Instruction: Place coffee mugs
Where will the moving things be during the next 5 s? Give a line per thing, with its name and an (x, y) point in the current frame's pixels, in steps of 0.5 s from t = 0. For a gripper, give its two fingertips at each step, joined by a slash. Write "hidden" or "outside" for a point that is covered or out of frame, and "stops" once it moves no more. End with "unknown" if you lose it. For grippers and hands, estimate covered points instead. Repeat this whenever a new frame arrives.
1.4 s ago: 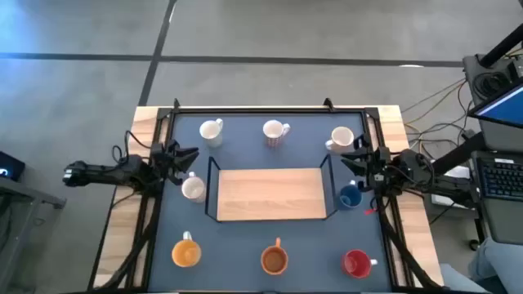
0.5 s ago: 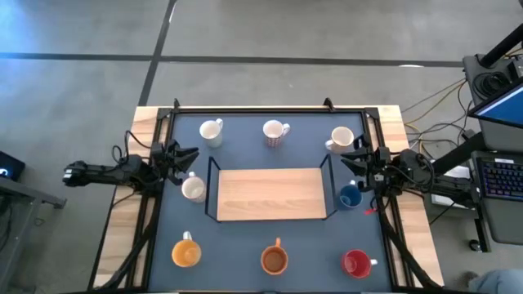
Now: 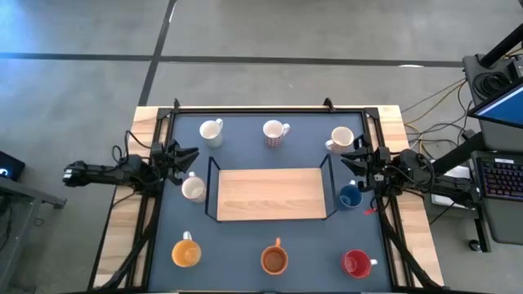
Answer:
robot's right gripper: (334, 160)/(334, 157) (334, 160)/(334, 157) (334, 160)/(334, 157) (334, 160)/(334, 157) (334, 160)/(334, 157) (334, 160)/(334, 157) (334, 160)/(334, 157) (338, 158)/(337, 155) (335, 148)/(336, 145) (330, 138)/(332, 135) (331, 135)/(334, 131)

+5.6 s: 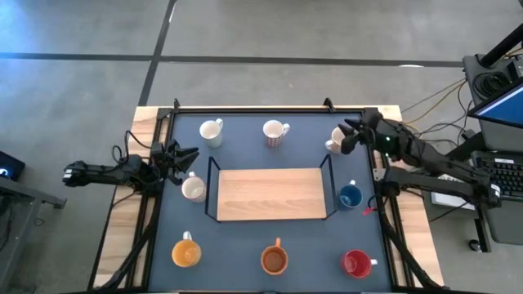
cream mug: (340, 140) (340, 140) (340, 140) (340, 140) (340, 140) (340, 140) (340, 140) (338, 133) (333, 119) (315, 128) (308, 145)
robot's right gripper: (334, 126)/(339, 122) (338, 124)/(344, 121) (338, 123)/(343, 121) (338, 131)/(342, 128) (347, 141)/(350, 137) (344, 147)/(346, 142) (339, 147)/(340, 142) (341, 146)/(341, 146) (333, 126)/(333, 126) (317, 133)/(317, 133) (310, 150)/(310, 150)

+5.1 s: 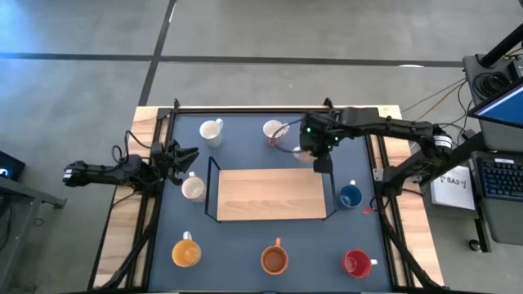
cream mug: (307, 149) (305, 167) (306, 170) (307, 170) (306, 166) (305, 165) (303, 164) (302, 164) (307, 171) (308, 177) (309, 176)
robot's right gripper: (310, 154)/(310, 154) (307, 173)/(307, 173) (308, 177)/(308, 176) (309, 179)/(308, 173) (294, 167)/(296, 163) (291, 167)/(296, 162) (291, 165)/(295, 160) (293, 170)/(294, 169) (307, 183)/(307, 182) (307, 188)/(309, 184) (302, 180)/(306, 176)

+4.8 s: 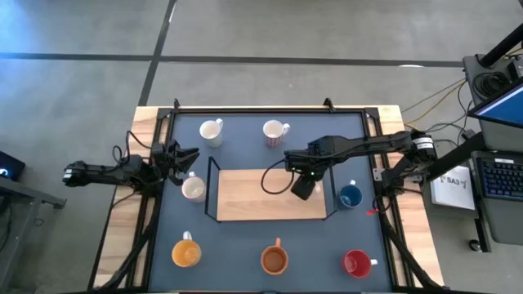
robot's right gripper: (304, 183)/(308, 178) (302, 179)/(304, 177) (310, 180)/(310, 180) (313, 183)/(313, 182) (310, 185)/(309, 178) (314, 198)/(314, 193) (328, 228)/(327, 222) (351, 258)/(351, 249) (359, 282)/(359, 271) (357, 284)/(357, 274) (353, 278)/(353, 276)

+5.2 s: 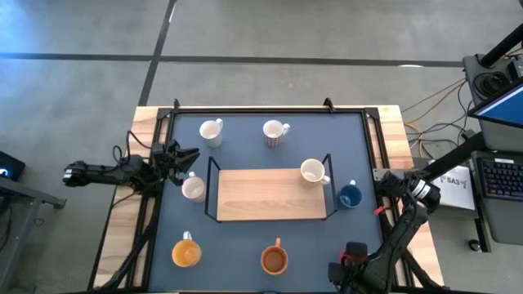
red mug: (353, 262) (348, 266) (325, 256) (307, 235) (307, 218) (312, 209) (314, 208) (315, 207) stops
robot's right gripper: (353, 277)/(353, 277) (349, 282)/(349, 281) (322, 273)/(322, 273) (303, 254)/(303, 254) (307, 228)/(307, 228) (312, 221)/(312, 221) (317, 219)/(317, 219) (316, 219)/(316, 219) (316, 219)/(316, 218) stops

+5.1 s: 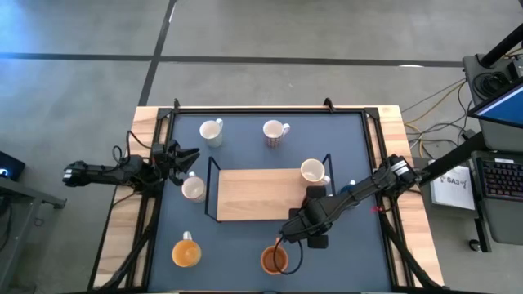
robot's left gripper: (198, 149)/(198, 153) (198, 149)/(198, 153) (198, 149)/(198, 153) (198, 149)/(198, 153) (194, 144)/(195, 148) (204, 147)/(206, 150) (203, 137)/(206, 141) (211, 136)/(213, 140) (214, 135)/(215, 140) (207, 136)/(208, 140) (210, 142)/(211, 143)
robot's right gripper: (316, 216)/(316, 215) (316, 216)/(316, 212) (315, 218)/(316, 211) (312, 216)/(313, 211) (310, 212)/(311, 207) (311, 205)/(312, 200) (312, 189)/(313, 183) (316, 186)/(316, 180) stops

